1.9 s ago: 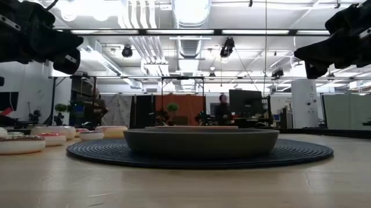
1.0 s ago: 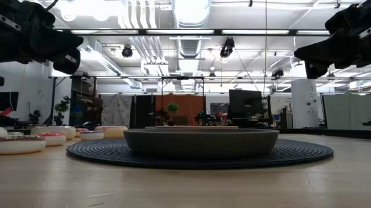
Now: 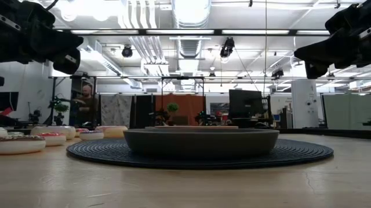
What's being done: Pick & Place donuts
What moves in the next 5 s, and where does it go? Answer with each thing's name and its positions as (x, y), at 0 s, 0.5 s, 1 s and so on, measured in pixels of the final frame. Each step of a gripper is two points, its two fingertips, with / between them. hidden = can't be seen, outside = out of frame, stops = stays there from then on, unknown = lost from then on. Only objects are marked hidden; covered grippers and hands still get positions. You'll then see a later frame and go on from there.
left gripper: (83, 39)/(82, 41) (83, 39)/(82, 41) (83, 39)/(82, 41) (83, 39)/(82, 41) (82, 30)/(81, 32) outside outside outside outside outside outside

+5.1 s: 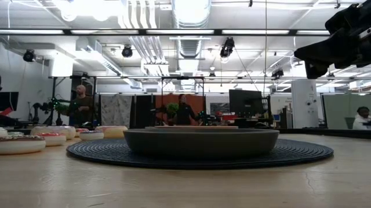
left gripper: outside outside outside outside outside (148, 2)/(151, 1) (145, 13)/(148, 11) (139, 30)/(142, 26) (136, 37)/(138, 36) (133, 51)/(136, 50) (126, 66)/(130, 66)

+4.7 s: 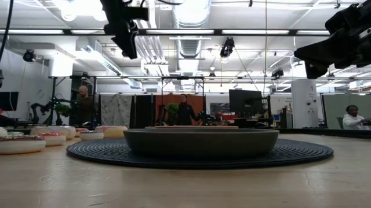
left gripper: (132, 58)/(136, 58) (123, 72)/(126, 71) (116, 79)/(120, 77) (111, 84)/(117, 81) (107, 95)/(111, 93) (102, 107)/(105, 105) (104, 114)/(106, 113) (106, 118)/(108, 117) (105, 123)/(107, 122) (103, 129)/(105, 128) (103, 132)/(105, 130)

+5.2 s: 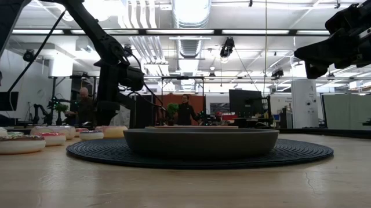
small pale frosted donut: hidden hidden hidden hidden (121, 113) (145, 99) (167, 98) (181, 105) (187, 113) (186, 120) (185, 125)
left gripper: (103, 132)/(105, 131) (103, 132)/(105, 131) (103, 131)/(105, 130) (107, 126)/(109, 125) (121, 114)/(123, 112) (145, 100)/(146, 99) (166, 99)/(168, 98) (180, 107)/(181, 105) (186, 114)/(188, 112) (186, 121)/(187, 119) (185, 127)/(186, 125)

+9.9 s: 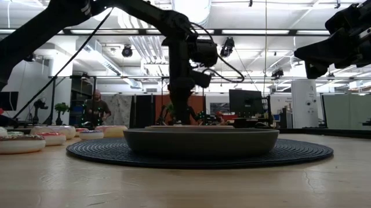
left gripper: (182, 121)/(184, 119) (187, 96)/(189, 94) (183, 97)/(184, 96) (175, 97)/(177, 95) (154, 95)/(156, 94) (123, 100)/(126, 98) (95, 110)/(101, 108) (80, 118)/(91, 116) (75, 122)/(90, 121) (75, 127)/(91, 126) (76, 131)/(91, 129)

